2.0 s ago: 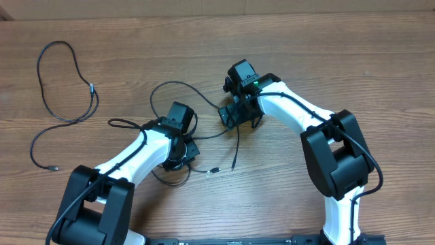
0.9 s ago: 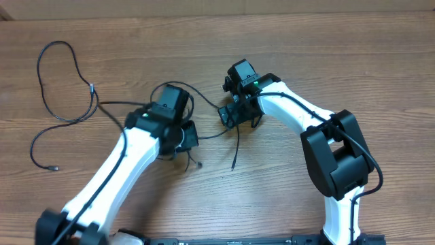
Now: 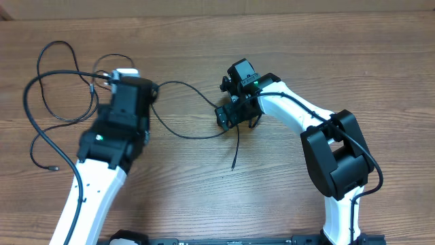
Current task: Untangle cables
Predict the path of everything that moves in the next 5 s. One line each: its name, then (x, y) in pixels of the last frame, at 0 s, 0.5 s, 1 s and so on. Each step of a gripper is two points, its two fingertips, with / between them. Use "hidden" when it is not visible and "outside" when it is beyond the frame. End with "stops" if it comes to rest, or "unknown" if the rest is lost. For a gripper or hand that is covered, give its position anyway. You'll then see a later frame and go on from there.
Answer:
thin black cable with white tag: (119, 83) (109, 121) stops
robot's left gripper: (117, 105)/(117, 105) (83, 106)/(87, 105) (104, 124)/(121, 118) (110, 122)/(127, 116) (115, 112)/(131, 105) (116, 108)/(128, 96) (118, 110)/(128, 100) (124, 108)/(126, 106) (121, 112)/(137, 96) (119, 109)/(140, 88) (125, 114)/(144, 90)

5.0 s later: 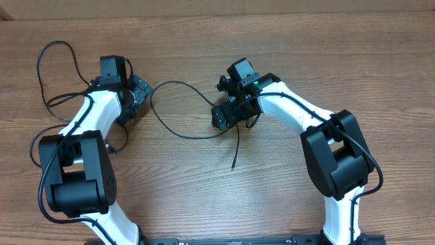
robot's left gripper: (125, 114)/(144, 90) (118, 122)/(134, 102) (118, 125)/(132, 109) (123, 129)/(131, 119) (118, 130)/(126, 120) (124, 123)/(124, 123) (122, 125)/(131, 121) (121, 122)/(137, 116) (113, 117)/(128, 113) (101, 114)/(122, 108) (112, 119)/(125, 114)

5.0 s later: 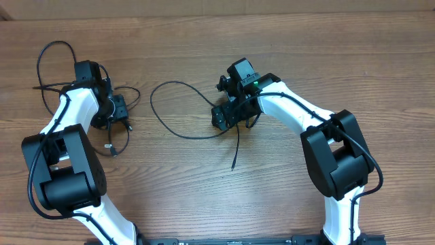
thin black cable with white tag: (115, 121) (116, 120) (114, 120) (111, 119) (89, 114) (62, 114) (61, 119) stops
robot's left gripper: (112, 119)/(125, 114) (117, 121)/(129, 116) (123, 119)/(124, 118) (127, 119)/(127, 119) (86, 107)/(86, 107) (38, 120)/(38, 119) (54, 107)/(55, 106) (60, 117)/(74, 108) (64, 115)/(89, 100) (99, 98)/(100, 98) (102, 104)/(102, 104)

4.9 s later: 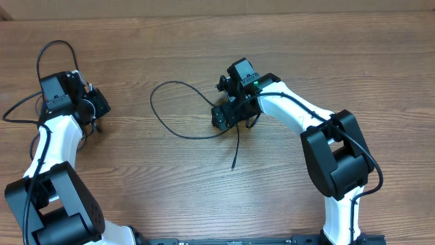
robot's left gripper: (102, 104)/(102, 103) (104, 107)/(105, 107) (109, 113)/(109, 113) (91, 123)/(91, 123) (112, 113)/(112, 113) (139, 98)/(139, 98) (167, 107)/(171, 106) (188, 112)/(190, 112) (196, 121)/(196, 121) (187, 137)/(187, 137) (176, 127)/(176, 127)
robot's right gripper: (215, 123)/(239, 112) (215, 123)/(239, 112) (215, 123)/(239, 112) (215, 123)/(239, 112) (215, 123)/(239, 112) (215, 123)/(239, 112) (215, 123)/(239, 112) (215, 123)/(239, 112) (214, 120)/(237, 109) (219, 114)/(243, 103) (218, 111)/(243, 103)

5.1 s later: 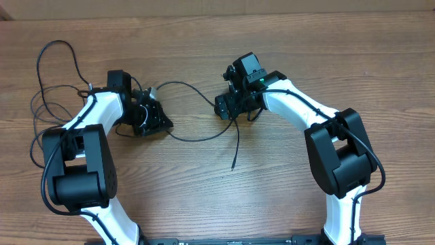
robot's left gripper: (168, 127)/(171, 124) (155, 126)/(164, 120) (156, 126)/(170, 121) (155, 133)/(169, 127) (158, 138)/(167, 134) (173, 149)/(185, 147) (217, 159)/(233, 159) (197, 156)/(214, 156) (171, 124)/(173, 124) (160, 134)/(169, 131) (163, 133)/(167, 131)
robot's right gripper: (218, 111)/(243, 103) (218, 111)/(243, 102) (218, 111)/(243, 102) (218, 111)/(243, 102) (219, 111)/(244, 102) (254, 101)/(282, 100) (268, 92)/(294, 98) (264, 89)/(290, 95) (257, 82)/(281, 88) (253, 75)/(275, 80) (253, 75)/(275, 80)

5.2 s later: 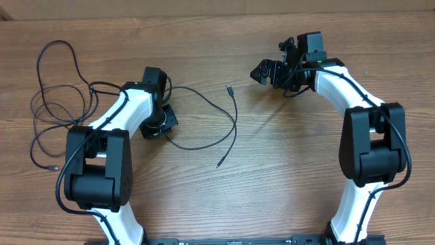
short black single-loop cable: (202, 122) (214, 121) (224, 125) (229, 126) (231, 125) (231, 124) (230, 123) stops
robot's left gripper: (165, 133)/(166, 133) (185, 133)/(185, 133) (204, 141)/(204, 141) (208, 140)/(208, 140) (212, 139)/(212, 139) (208, 136)/(210, 135) (202, 134)/(207, 132) (202, 131)/(208, 127) (202, 131)/(204, 130) (202, 132)/(203, 132) (194, 120)/(194, 120)
robot's right gripper: (253, 75)/(275, 80) (253, 75)/(275, 80) (253, 75)/(275, 80) (253, 75)/(275, 80) (253, 75)/(275, 80) (253, 75)/(275, 80) (253, 75)/(275, 80) (253, 75)/(275, 80) (253, 75)/(275, 80) (250, 94)/(270, 102) (233, 103)/(241, 104)

